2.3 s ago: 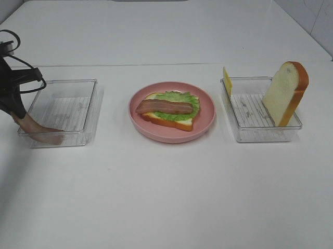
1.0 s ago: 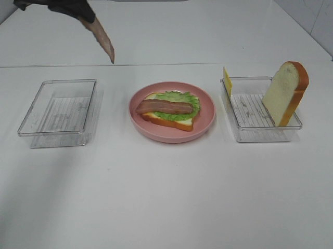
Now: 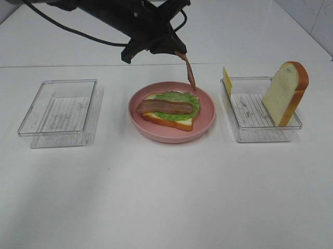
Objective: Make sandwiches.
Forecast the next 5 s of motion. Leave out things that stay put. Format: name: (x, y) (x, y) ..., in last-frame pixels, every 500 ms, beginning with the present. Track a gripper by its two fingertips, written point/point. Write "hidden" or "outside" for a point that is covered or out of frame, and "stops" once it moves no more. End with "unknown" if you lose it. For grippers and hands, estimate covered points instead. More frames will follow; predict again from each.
bacon strip: (188, 69) (203, 83) (197, 92) (186, 99) (176, 106) stops
left gripper: (183, 54)/(187, 51) (197, 70)/(201, 67) (186, 85)/(190, 81) (174, 93)/(177, 91) (161, 102)/(164, 100) (147, 105)/(178, 93) (132, 88)/(175, 80) (95, 60)/(143, 59) (44, 42)/(98, 43) (10, 72)/(31, 72) outside

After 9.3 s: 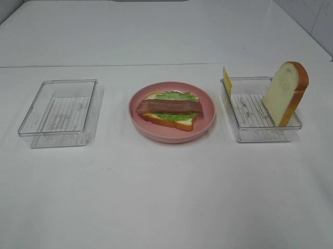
yellow cheese slice: (227, 84) (227, 84) (227, 84) (227, 84) (227, 84) (228, 84) (230, 86) (231, 87) (228, 84) (203, 72) (154, 76)
right gripper: outside outside outside (214, 70)/(255, 66) (207, 78)/(244, 73) (207, 86)/(237, 80) (220, 88)/(234, 85) (230, 88)/(233, 86) (229, 82)/(232, 80) (205, 71)/(208, 69) (157, 75)/(160, 72)

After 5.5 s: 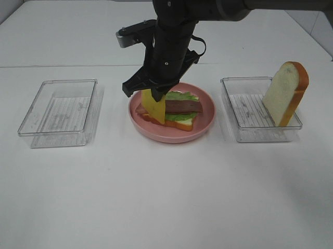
yellow cheese slice: (153, 105) (162, 105) (165, 106) (165, 108) stops
white bread slice: (286, 94) (286, 94) (286, 94) (286, 94) (286, 94) (286, 94) (286, 94) (276, 86) (266, 77) (248, 71) (202, 81)
right gripper: (157, 101)/(160, 99) (170, 98)/(173, 95) (195, 89)/(208, 82) (227, 76)/(255, 63) (258, 63)/(302, 44) (260, 76)/(303, 63) (262, 88)/(305, 82) (259, 80)/(294, 76) (254, 69)/(281, 65) (242, 63)/(261, 59) (197, 72)/(216, 69)

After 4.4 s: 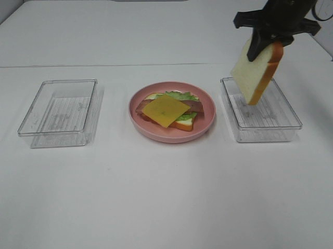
white bread slice: (257, 70) (211, 79) (165, 88) (164, 94) (169, 99) (172, 102) stops
right gripper: (251, 61)/(271, 57) (206, 70)/(225, 67) (161, 79)/(179, 77) (168, 79)/(192, 72) (182, 77)/(215, 64) (202, 65)/(243, 49) (221, 49)/(266, 31) outside outside outside outside

